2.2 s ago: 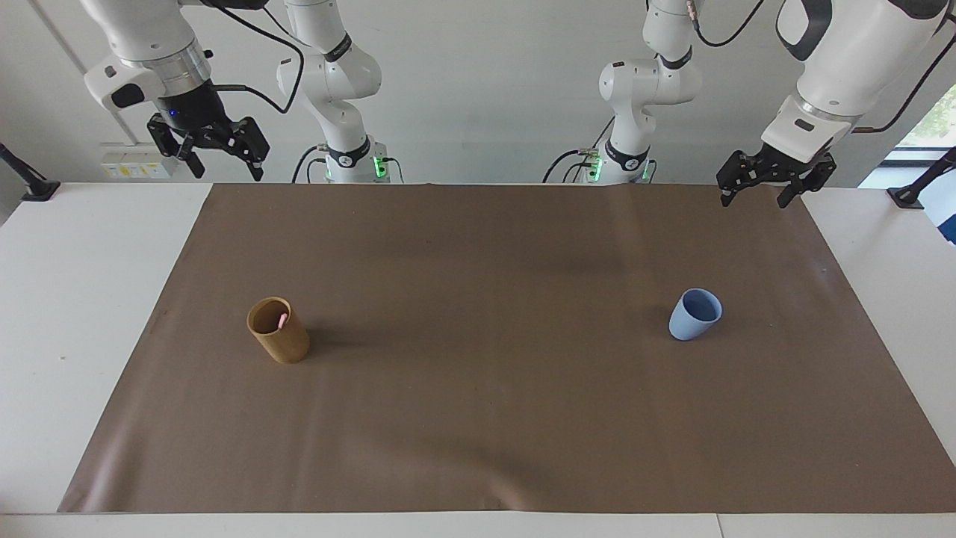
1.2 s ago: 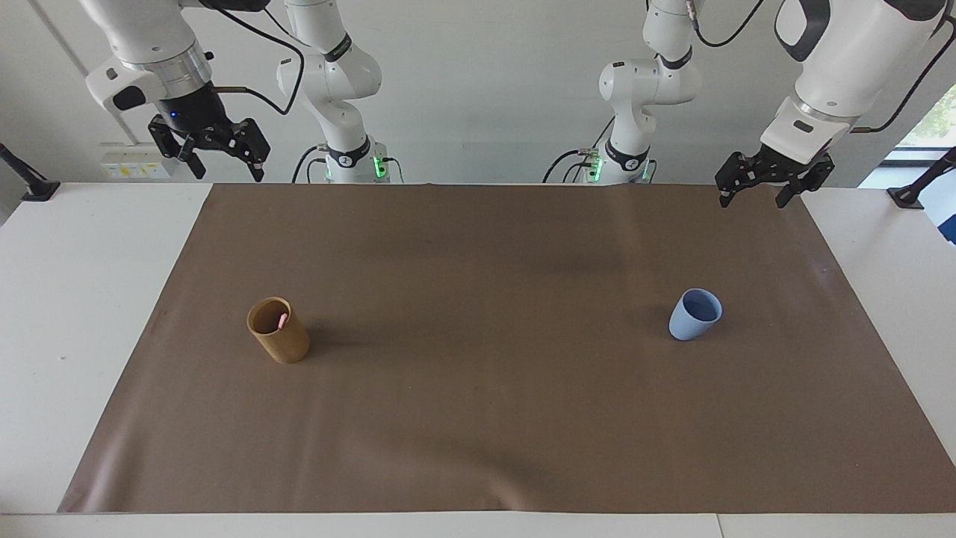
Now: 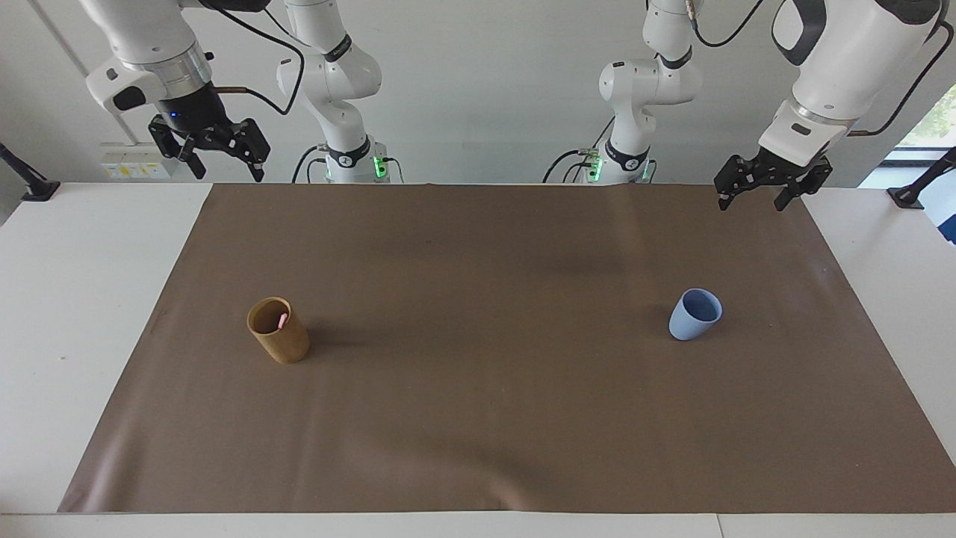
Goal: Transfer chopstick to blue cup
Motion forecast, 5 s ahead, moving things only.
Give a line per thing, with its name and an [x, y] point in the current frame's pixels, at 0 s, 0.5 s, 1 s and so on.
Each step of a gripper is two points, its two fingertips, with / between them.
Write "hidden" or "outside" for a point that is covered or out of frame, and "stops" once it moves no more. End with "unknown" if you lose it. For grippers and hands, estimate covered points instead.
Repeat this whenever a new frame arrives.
blue cup: [695, 314] [695, 314] [695, 314] [695, 314] [695, 314] [692, 313] [655, 304] [572, 286] [491, 272] stops
robot's left gripper: [726, 206]/[778, 206] [724, 216]/[776, 217] [728, 242]/[778, 242] [721, 277]/[769, 276] [703, 308]/[747, 308] [709, 319]/[723, 319] [685, 304]/[688, 304] [578, 282]/[581, 282] [509, 272]/[511, 272] [499, 272]/[524, 271] [551, 235]/[594, 232]

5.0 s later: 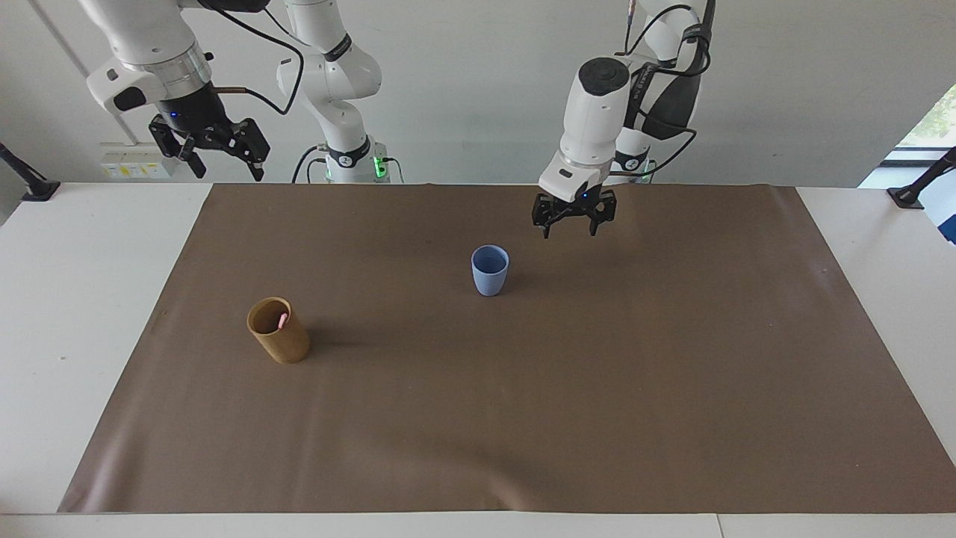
robot's left gripper: [547, 236]/[590, 234] [627, 228]/[673, 226] [714, 192]/[767, 193] [744, 178]/[800, 180] [746, 174]/[803, 176] [756, 171]/[812, 174] stops
robot's right gripper: [204, 174]/[258, 177] [204, 174]/[258, 177] [204, 174]/[258, 177] [208, 177]/[263, 177] [207, 217]/[265, 204] [237, 265]/[289, 242] [260, 316]/[306, 288] [265, 330]/[309, 302] [284, 325]/[296, 317] [282, 323]/[286, 321] [265, 318]/[270, 316]

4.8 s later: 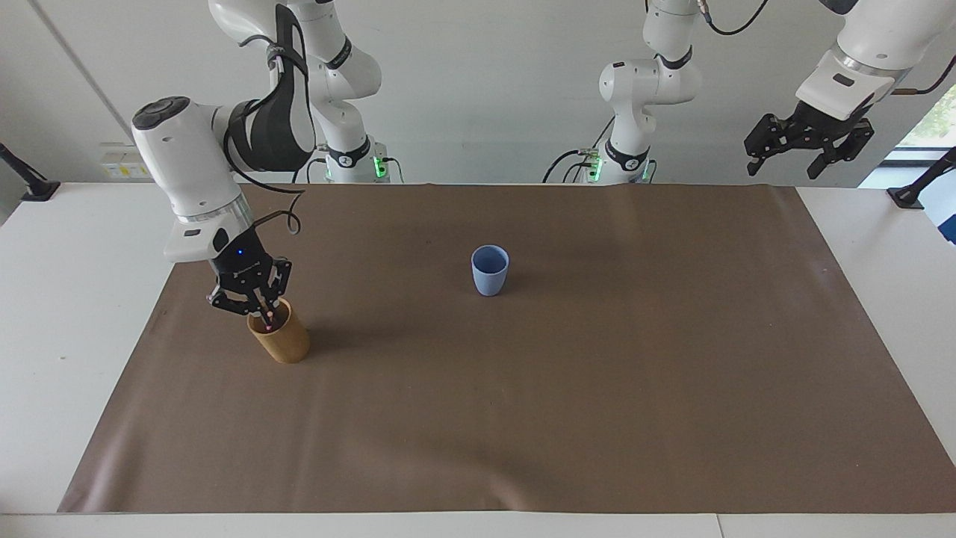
pink chopstick: [275, 327] [265, 300] [283, 273] [375, 253] [456, 232] [496, 241] [498, 251] [499, 266] stops
robot's right gripper: [270, 323]/[274, 321] [261, 291]/[266, 288] [277, 263]/[282, 261] [374, 246]/[379, 244] [463, 220]/[467, 218] [511, 228]/[515, 227] [509, 241]/[513, 240] [510, 248]/[516, 246] [475, 253]/[516, 240] [363, 249]/[418, 244] [271, 219]/[327, 220]

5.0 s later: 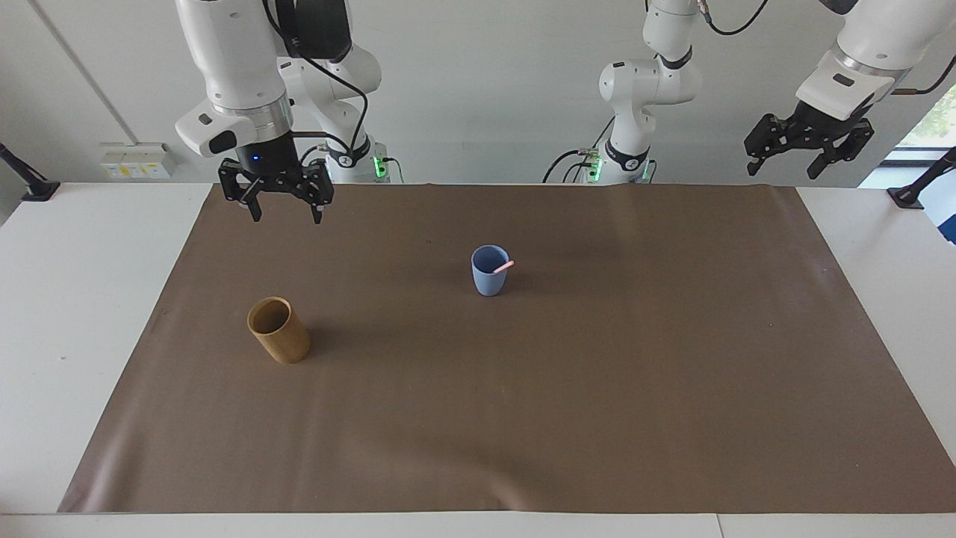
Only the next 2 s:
robot's right gripper: [262, 218]/[319, 220] [211, 204]/[263, 208] [212, 184]/[264, 187] [220, 182]/[273, 185] [220, 180]/[274, 183]

